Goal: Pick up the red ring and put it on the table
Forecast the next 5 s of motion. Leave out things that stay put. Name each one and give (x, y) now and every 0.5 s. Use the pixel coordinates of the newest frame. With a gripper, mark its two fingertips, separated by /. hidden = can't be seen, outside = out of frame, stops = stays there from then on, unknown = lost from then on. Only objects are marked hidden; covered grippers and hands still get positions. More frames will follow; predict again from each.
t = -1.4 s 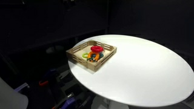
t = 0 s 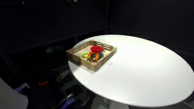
gripper: (76, 8)/(72, 11) (83, 11)/(78, 13) (90, 17)/(85, 18) (94, 20)/(89, 20) (94, 20)/(89, 19) (94, 26)/(89, 25) (97, 32)/(91, 30) (102, 32)/(95, 29) (104, 31)/(96, 29) (103, 34)/(95, 32) (103, 38)/(95, 36)

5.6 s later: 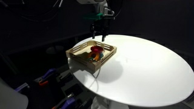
gripper: (103, 41)/(94, 39) (100, 43)/(91, 41) (98, 45)/(89, 42) (98, 47)/(89, 45) (97, 48)/(90, 46) (95, 48)/(92, 47) (94, 48)/(93, 47) (97, 47)/(91, 46) (99, 47)/(90, 45) (99, 48)/(90, 46) (97, 49)/(90, 48)

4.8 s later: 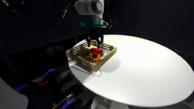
red ring: (97, 50) (97, 50) (97, 49) (99, 47) (104, 44) (113, 44) (119, 47) (119, 53) (118, 58) (114, 65) (112, 69)
gripper: (98, 49)/(89, 47) (95, 50)/(91, 49) (95, 49)/(92, 49) (97, 47)/(94, 47) (102, 44)/(99, 43) (110, 43)/(108, 43) (118, 47)/(115, 46) (117, 53)/(115, 52) (117, 58)/(116, 57) (117, 61)/(115, 60) (118, 60)/(114, 57)

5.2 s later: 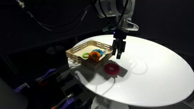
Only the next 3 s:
gripper: (118, 59)/(114, 56) (119, 51)/(113, 49) (116, 44)/(107, 41) (111, 37)/(102, 33) (109, 28)/(99, 25) (108, 22)/(98, 19) (107, 21)/(97, 19)

